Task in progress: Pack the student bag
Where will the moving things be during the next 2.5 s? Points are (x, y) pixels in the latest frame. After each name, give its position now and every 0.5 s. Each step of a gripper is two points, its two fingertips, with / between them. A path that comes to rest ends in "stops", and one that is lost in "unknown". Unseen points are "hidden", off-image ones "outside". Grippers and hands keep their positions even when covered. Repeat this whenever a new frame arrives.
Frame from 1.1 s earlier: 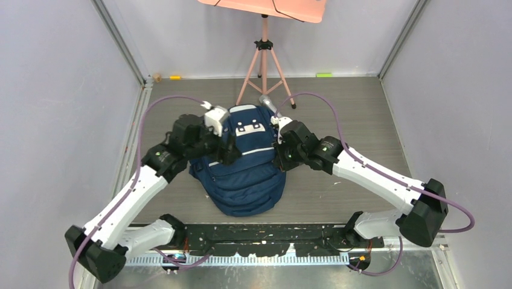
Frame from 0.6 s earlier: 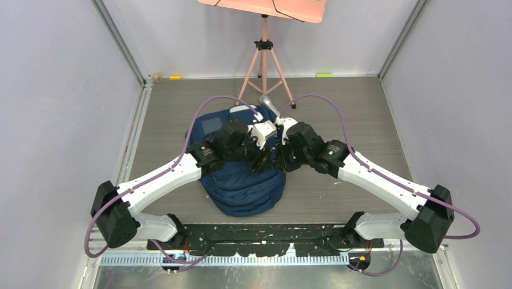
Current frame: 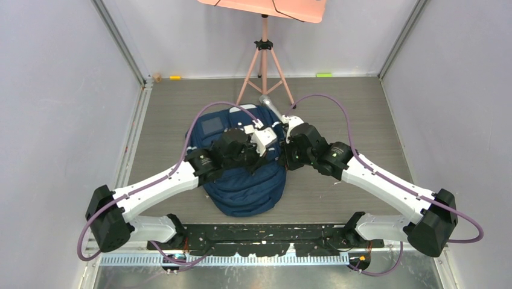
robot's left gripper: (266, 159)/(267, 160) (262, 160)/(262, 161) (259, 160)/(259, 161) (244, 155)/(259, 171) (215, 132)/(236, 141) (151, 130)/(177, 124)
robot's right gripper: (281, 161)/(281, 161) (280, 154)/(280, 154) (275, 149)/(275, 149) (272, 144)/(284, 137) (300, 128)/(320, 125) (357, 117)/(380, 126)

